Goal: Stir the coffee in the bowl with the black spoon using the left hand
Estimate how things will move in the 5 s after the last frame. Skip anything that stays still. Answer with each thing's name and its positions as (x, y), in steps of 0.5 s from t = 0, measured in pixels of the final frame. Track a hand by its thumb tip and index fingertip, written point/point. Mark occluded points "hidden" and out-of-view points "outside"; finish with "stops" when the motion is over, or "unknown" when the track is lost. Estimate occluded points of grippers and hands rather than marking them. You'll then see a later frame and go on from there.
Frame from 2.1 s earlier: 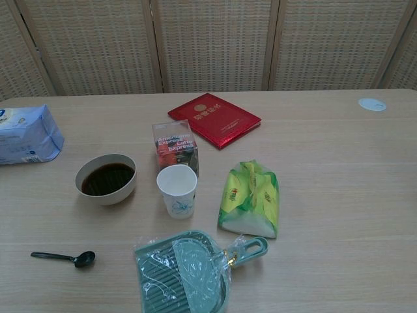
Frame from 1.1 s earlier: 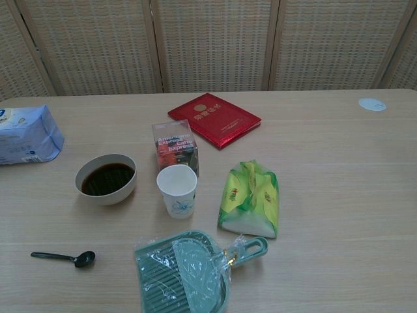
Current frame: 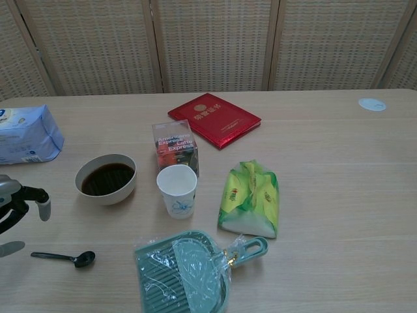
black plastic spoon: (67, 258) (67, 258) (67, 258) (67, 258) (68, 257) (64, 257) (53, 253) (40, 217) (52, 156) (80, 155) (100, 167)
left robot hand: (23, 245)/(45, 220) (36, 258)/(52, 239) (40, 261)/(52, 245) (43, 259)/(51, 247) (45, 257)/(49, 251) (41, 257)/(43, 253) (34, 250)/(32, 248) (22, 210)/(19, 206) (38, 140)/(35, 137) (71, 137)/(69, 134) (95, 154)/(93, 150)

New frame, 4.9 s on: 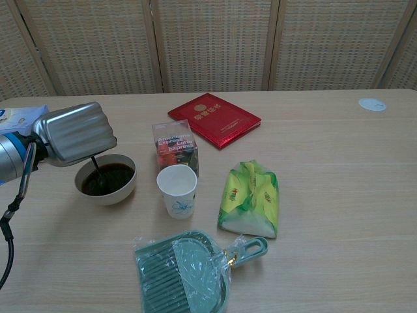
black plastic spoon: (96, 166) (112, 166) (111, 165) (101, 168) (106, 165) (105, 168) (113, 166) (101, 166) (110, 168) (109, 165) (101, 167)
left robot hand: (91, 153)/(89, 149) (108, 153)/(106, 149) (106, 152)/(104, 147) (95, 155)/(93, 150) (101, 152)/(98, 148) (99, 155)/(97, 151) (108, 153)/(106, 148) (94, 153)/(92, 149) (104, 155)/(101, 151) (103, 152)/(100, 147) (94, 154)/(92, 150)

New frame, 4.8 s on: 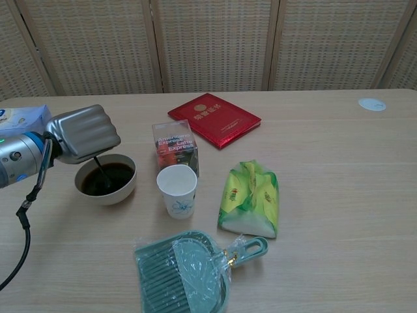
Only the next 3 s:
black plastic spoon: (100, 166) (103, 168) (106, 167) (110, 166) stops
left robot hand: (93, 154)/(91, 149) (96, 155)/(94, 151) (95, 155)/(103, 149) (94, 155)/(111, 146) (75, 150)/(99, 131) (50, 142)/(76, 115) outside

